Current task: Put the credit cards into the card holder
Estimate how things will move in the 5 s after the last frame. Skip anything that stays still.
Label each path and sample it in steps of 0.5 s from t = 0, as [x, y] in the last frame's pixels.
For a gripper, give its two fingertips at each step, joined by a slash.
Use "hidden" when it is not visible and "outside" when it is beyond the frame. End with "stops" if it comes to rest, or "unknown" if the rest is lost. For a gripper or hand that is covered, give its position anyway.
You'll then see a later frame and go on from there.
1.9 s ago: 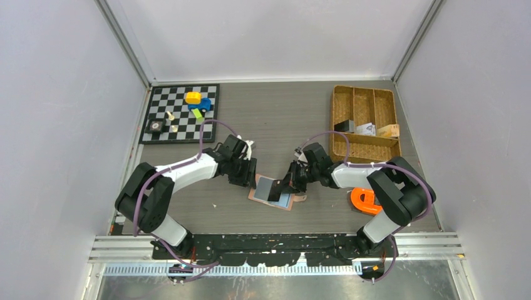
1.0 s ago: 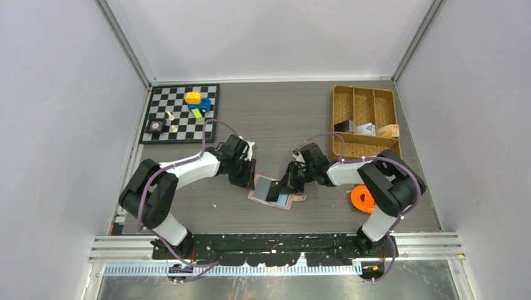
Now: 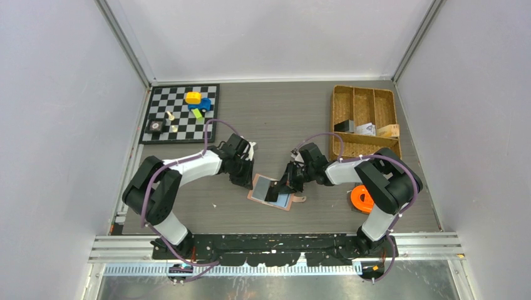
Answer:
brown card holder with blue sleeves: [272, 192] [272, 192] [272, 192] [272, 192] [272, 192] [272, 192] [272, 192] [277, 192] [290, 193] [295, 194] [295, 194]
black credit card: [273, 191] [273, 191] [272, 191] [272, 191] [273, 191] [272, 191] [272, 191] [278, 191] [291, 192] [297, 193] [298, 193]
robot's left gripper: [251, 187]/[252, 187] [251, 187]/[252, 187] [251, 187]/[252, 187] [251, 187]/[252, 187] [251, 187]/[252, 187] [251, 187]/[252, 187] [251, 187]/[252, 187] [252, 188]/[252, 188] [255, 188]/[255, 188] [269, 191]/[270, 191] [270, 194]/[272, 194]
robot's right gripper: [274, 192]/[274, 192] [274, 192]/[274, 192] [273, 191]/[273, 191] [274, 191]/[274, 191] [275, 191]/[275, 191] [275, 192]/[275, 192] [272, 191]/[273, 192] [270, 186]/[280, 191] [281, 188]/[296, 192] [290, 189]/[306, 191] [290, 189]/[305, 192]

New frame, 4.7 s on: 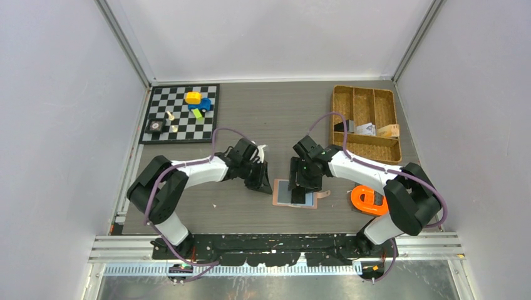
black credit card: [298, 193] [297, 193] [297, 193] [289, 193] [287, 192] [286, 191] [286, 188] stops
robot's left gripper: [270, 192]/[272, 192] [271, 194]/[272, 193] [272, 194]/[273, 194] [273, 194]/[273, 194] [273, 194]/[273, 194] [273, 194]/[273, 194] [273, 194]/[273, 194] [272, 194]/[273, 194] [258, 184]/[258, 184] [242, 164]/[257, 162] [227, 145]/[245, 146]
robot's right gripper: [290, 189]/[305, 191] [292, 191]/[308, 194] [290, 192]/[304, 195] [283, 193]/[297, 195] [280, 192]/[294, 193] [280, 190]/[294, 191] [280, 186]/[295, 186] [277, 185]/[290, 185] [282, 174]/[300, 174] [333, 138]/[353, 143] [346, 122]/[364, 126]

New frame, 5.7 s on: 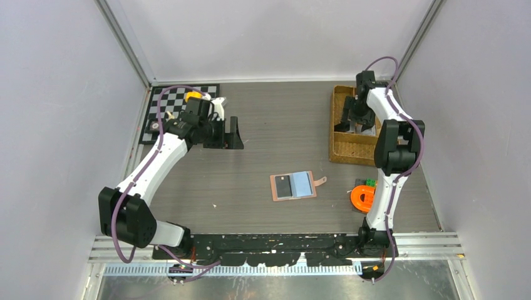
robot's right gripper: [346, 127]/[363, 130] [348, 126]/[364, 129] [350, 126]/[363, 129] [354, 125]/[367, 128] [362, 120]/[376, 123] [366, 123]/[381, 127] [369, 130]/[379, 132] [374, 131]/[379, 132] [377, 130]/[379, 131] [377, 130]/[377, 130] [373, 129]/[374, 129]

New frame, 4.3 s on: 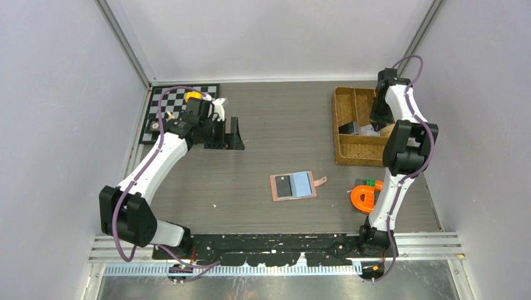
silver credit card: [369, 130] [368, 129] [367, 128] [366, 127] [365, 127] [354, 126] [335, 126] [316, 125] [291, 157] [274, 181] [279, 184]
robot's left gripper: [225, 147]/[244, 147] [225, 147]/[244, 147] [225, 147]/[244, 147] [225, 147]/[244, 147] [225, 148]/[244, 148] [226, 148]/[244, 148] [227, 149]/[245, 150] [246, 151]/[259, 158] [264, 164]/[271, 175] [273, 176]/[274, 178] [274, 179]/[274, 179]
robot's right gripper: [377, 130]/[378, 130] [375, 129]/[376, 129] [370, 126]/[370, 126] [358, 123]/[359, 124] [354, 123]/[358, 124] [359, 124]/[359, 124] [365, 113]/[365, 113] [324, 121]/[324, 121] [283, 165]/[283, 165] [283, 173]/[283, 173] [298, 159]/[311, 157]

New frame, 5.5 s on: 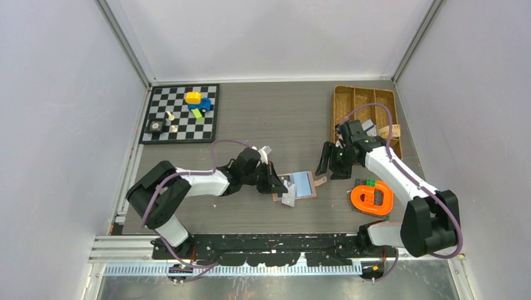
silver credit card: [288, 194] [288, 189] [289, 188] [291, 187] [294, 186] stops
robot's left gripper: [286, 190]/[287, 189] [286, 186]/[286, 186] [286, 186]/[287, 186] [289, 184]/[289, 184] [291, 184]/[291, 183] [290, 182]/[290, 182] [290, 180]/[291, 180] [291, 181]/[292, 181] [290, 183]/[295, 180] [286, 182]/[295, 180] [290, 183]/[301, 182]

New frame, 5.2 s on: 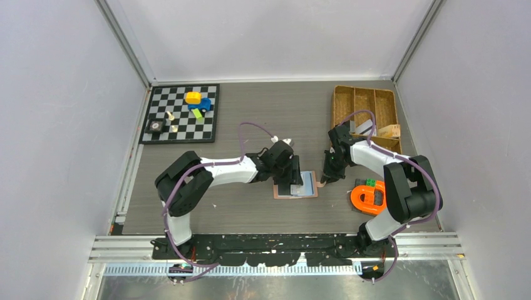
robot's left gripper: [291, 184]/[302, 183] [290, 185]/[303, 185] [293, 188]/[305, 188] [297, 187]/[309, 187] [291, 181]/[308, 183] [270, 181]/[284, 181] [269, 184]/[282, 184] [270, 186]/[280, 186] stops
robot's right gripper: [322, 182]/[323, 182] [322, 182]/[323, 182] [322, 182]/[323, 182] [322, 182]/[323, 182] [319, 179]/[330, 182] [309, 178]/[314, 180] [307, 184]/[311, 186] [307, 186]/[310, 186] [301, 186]/[303, 186] [297, 183]/[299, 184] [295, 181]/[297, 182]

